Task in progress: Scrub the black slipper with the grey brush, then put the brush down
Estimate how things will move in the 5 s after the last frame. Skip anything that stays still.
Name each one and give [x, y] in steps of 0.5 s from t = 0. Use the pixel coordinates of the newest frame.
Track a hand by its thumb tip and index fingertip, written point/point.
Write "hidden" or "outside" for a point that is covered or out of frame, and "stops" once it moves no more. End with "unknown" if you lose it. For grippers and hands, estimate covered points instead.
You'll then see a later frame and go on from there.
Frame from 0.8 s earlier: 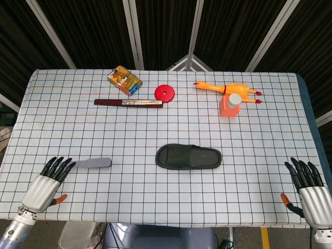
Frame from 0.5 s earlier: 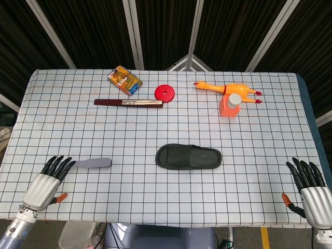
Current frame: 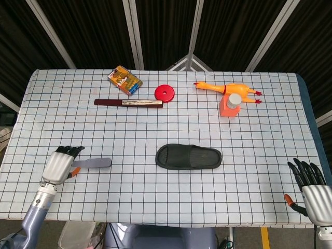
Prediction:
grey brush: [86, 163] [86, 163] [86, 163] [86, 163] [87, 164] [88, 165] [91, 160] [108, 154] [135, 149] [142, 148] [150, 153]
left robot hand: [79, 168]/[85, 148] [85, 169]/[90, 148] [91, 169]/[96, 150] [95, 170]/[100, 153] [97, 169]/[101, 155] [97, 168]/[99, 156] [100, 163]/[101, 151] [117, 157]/[118, 145] [142, 151]/[144, 139] [150, 151]/[151, 139] [159, 156]/[160, 144]
right robot hand: [286, 195]/[288, 162] [287, 194]/[289, 161] [287, 194]/[290, 161] [288, 195]/[290, 162] [287, 195]/[290, 162] [287, 195]/[289, 163] [281, 196]/[282, 163] [256, 193]/[250, 166] [210, 196]/[193, 179] [193, 190]/[175, 176] [191, 183]/[174, 169]

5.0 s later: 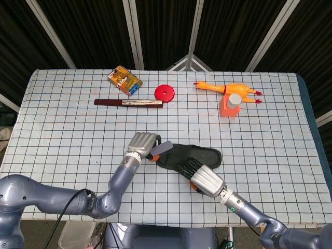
grey brush: [150, 153] [154, 154] [162, 154] [158, 155] [156, 155] [158, 154] [156, 155] [145, 158] [137, 163] [110, 167] [108, 167]
left robot hand: [159, 156]/[160, 144] [163, 157]/[164, 145] [173, 157]/[173, 145] [169, 158]/[170, 146] [167, 158]/[168, 146] [169, 157]/[170, 145] [167, 159]/[168, 147] [156, 162]/[158, 150] [149, 168]/[153, 154] [121, 172]/[128, 159] [114, 175]/[128, 157]
right robot hand: [191, 183]/[174, 169] [190, 184]/[174, 170] [189, 188]/[173, 176] [188, 189]/[173, 176] [189, 189]/[173, 177] [190, 190]/[173, 177] [191, 191]/[174, 178] [193, 188]/[177, 174] [216, 176]/[203, 158] [265, 179]/[260, 155] [271, 180]/[267, 156]

